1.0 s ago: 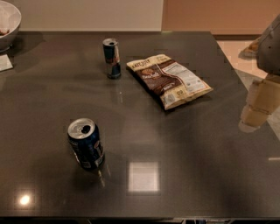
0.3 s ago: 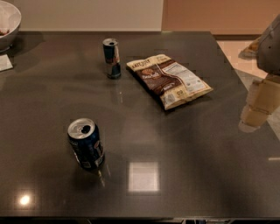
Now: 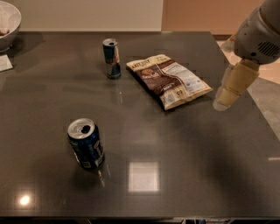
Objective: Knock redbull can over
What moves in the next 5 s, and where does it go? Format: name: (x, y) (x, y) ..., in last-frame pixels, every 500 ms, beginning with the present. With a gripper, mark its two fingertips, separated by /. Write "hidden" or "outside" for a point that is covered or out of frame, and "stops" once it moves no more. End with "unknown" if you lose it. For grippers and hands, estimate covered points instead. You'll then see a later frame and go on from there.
slim Red Bull can: (112, 59) (112, 59) (112, 59) (112, 59) (112, 59) (112, 59) (112, 59) (112, 59) (112, 59) (116, 57) (118, 57)
robot gripper: (219, 107)/(223, 47) (191, 94)/(201, 44) (161, 80)/(178, 40) (140, 70)/(158, 34) (125, 64)/(144, 32) (113, 61)/(133, 32) (105, 61)/(127, 34) (100, 61)/(119, 39) (103, 58)/(110, 49) (108, 57)/(115, 47) (111, 57)/(116, 47)

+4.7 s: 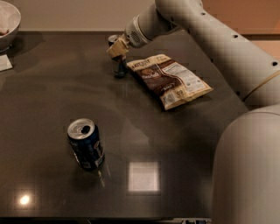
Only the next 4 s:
slim Red Bull can: (118, 56) (118, 57) (119, 58) (119, 61) (116, 70) (115, 77) (116, 82) (117, 86) (118, 90)
robot gripper: (110, 56)/(116, 47) (111, 58)/(116, 48) (112, 60)/(116, 49) (111, 64)/(115, 52) (108, 75)/(112, 62) (108, 83)/(111, 70) (109, 89)/(111, 75) (110, 95)/(111, 80) (111, 100)/(112, 85)

